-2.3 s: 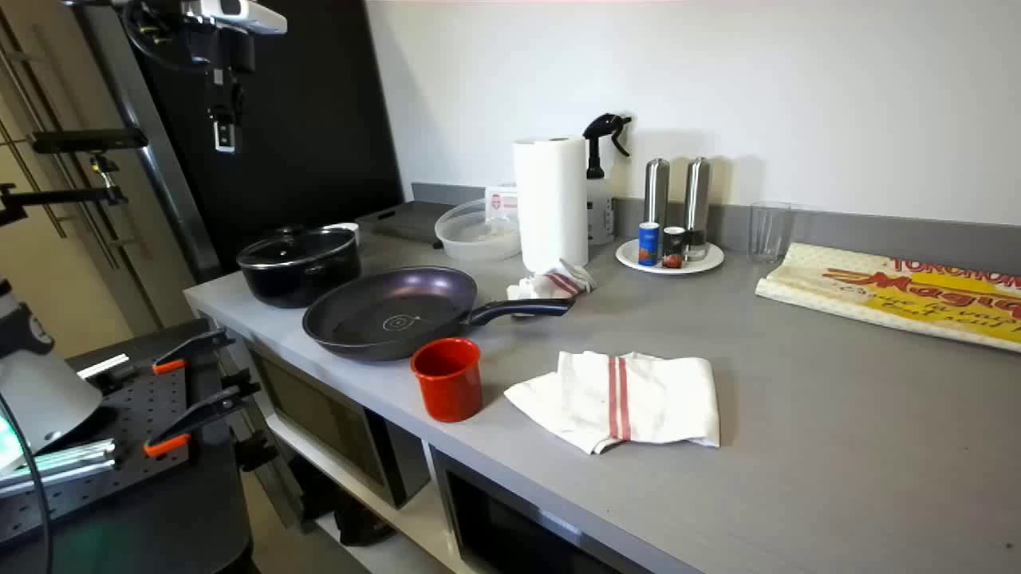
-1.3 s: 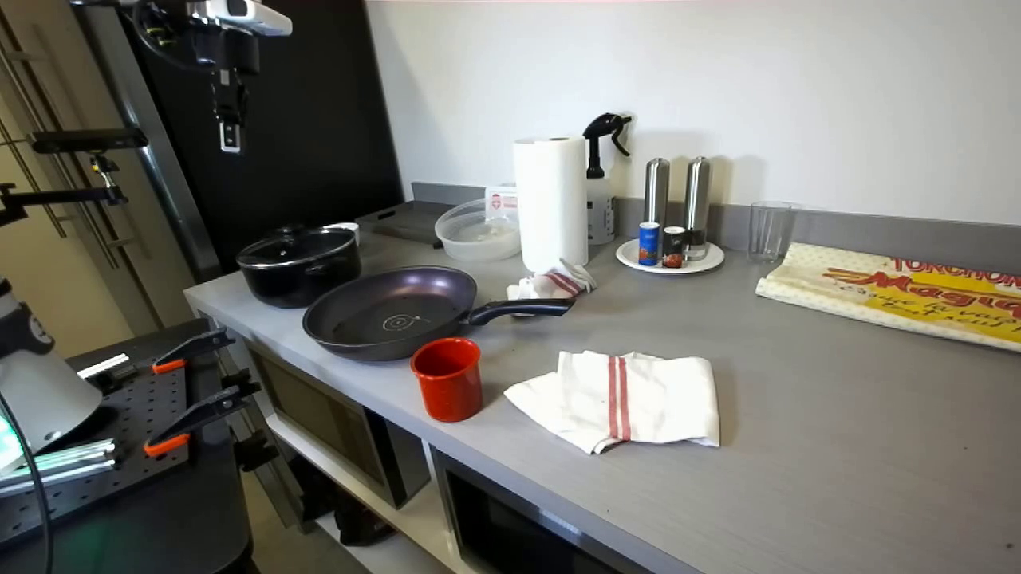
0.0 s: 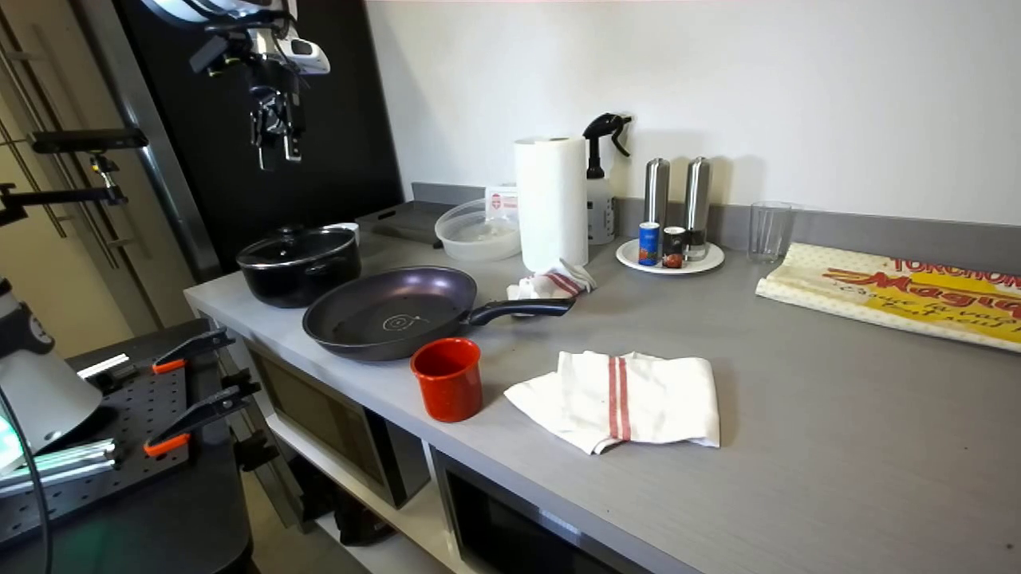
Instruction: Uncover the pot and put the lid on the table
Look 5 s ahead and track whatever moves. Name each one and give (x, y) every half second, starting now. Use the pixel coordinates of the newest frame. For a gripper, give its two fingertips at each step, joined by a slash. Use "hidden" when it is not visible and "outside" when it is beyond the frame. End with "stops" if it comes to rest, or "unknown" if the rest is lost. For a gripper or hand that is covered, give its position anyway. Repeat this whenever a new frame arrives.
gripper: (298, 160)/(275, 170) (316, 167)/(283, 179) (324, 169)/(286, 184) (338, 171)/(298, 186) (341, 174)/(301, 189) (341, 181)/(301, 195) (330, 192)/(291, 205) (310, 210)/(271, 222) (315, 221)/(277, 233) (322, 223)/(285, 235) (315, 226)/(295, 233)

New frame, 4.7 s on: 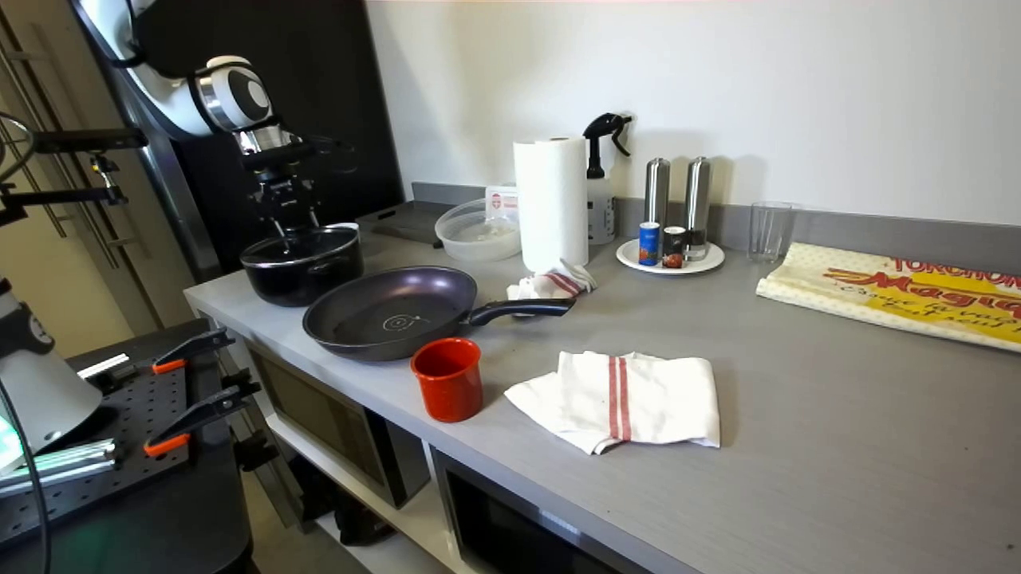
glass lid with black knob: (300, 244) (303, 242) (302, 241) (298, 228) (304, 218) (325, 215) (346, 214) (363, 211) (381, 204) (402, 199) (417, 210)
gripper: (319, 225)/(289, 235) (315, 226)/(295, 233) (314, 224)/(293, 231) (306, 207)/(286, 214) (314, 199)/(294, 206) (336, 196)/(315, 202) (358, 196)/(337, 201) (377, 197)/(355, 200) (393, 187)/(371, 191) (413, 178)/(391, 183) (428, 195)/(408, 200)

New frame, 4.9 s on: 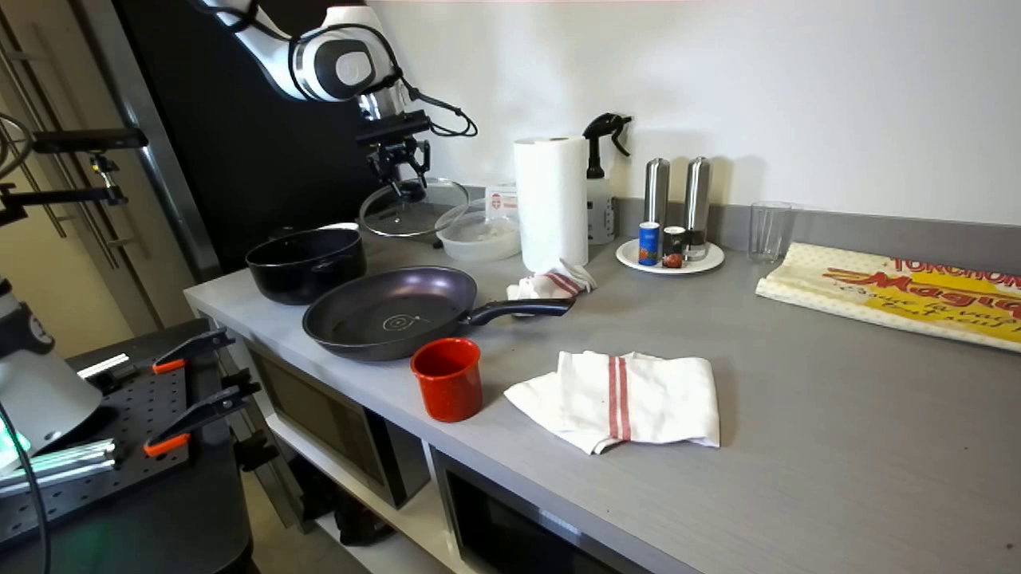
glass lid with black knob: (413, 207) (428, 216) (432, 222) (436, 228) (442, 233) (445, 240) stops
gripper: (424, 190)/(405, 195) (437, 201)/(419, 207) (439, 210)/(421, 216) (441, 211)/(424, 218) (447, 217)/(430, 226) (450, 225)/(433, 234) (451, 229)/(435, 238) (451, 230)/(435, 239) (451, 230)/(435, 240) (453, 229)/(432, 241) (455, 226)/(426, 245)

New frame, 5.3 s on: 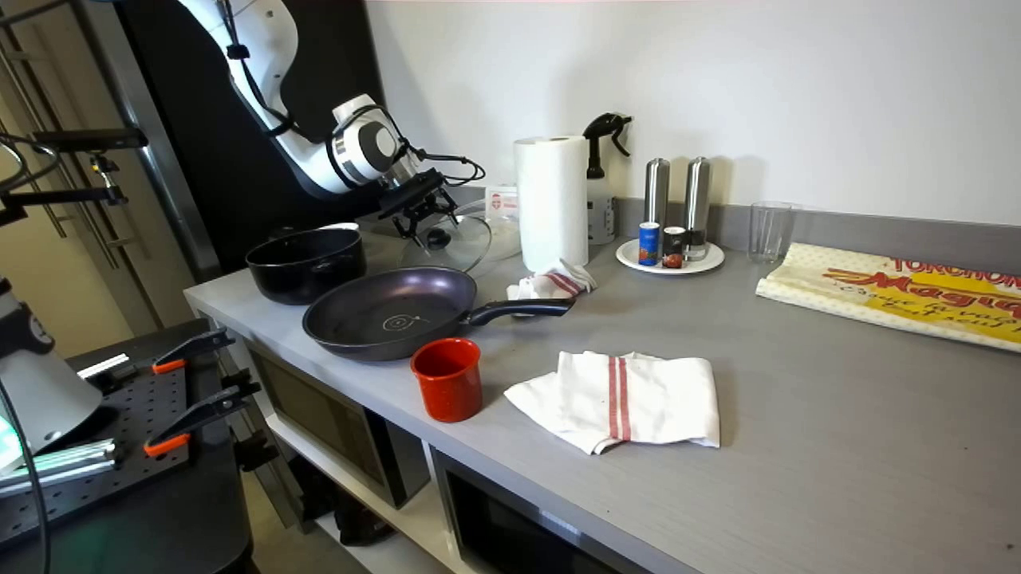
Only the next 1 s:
gripper: (456, 226)/(426, 244) (450, 224)/(420, 242) (438, 210)/(409, 231)

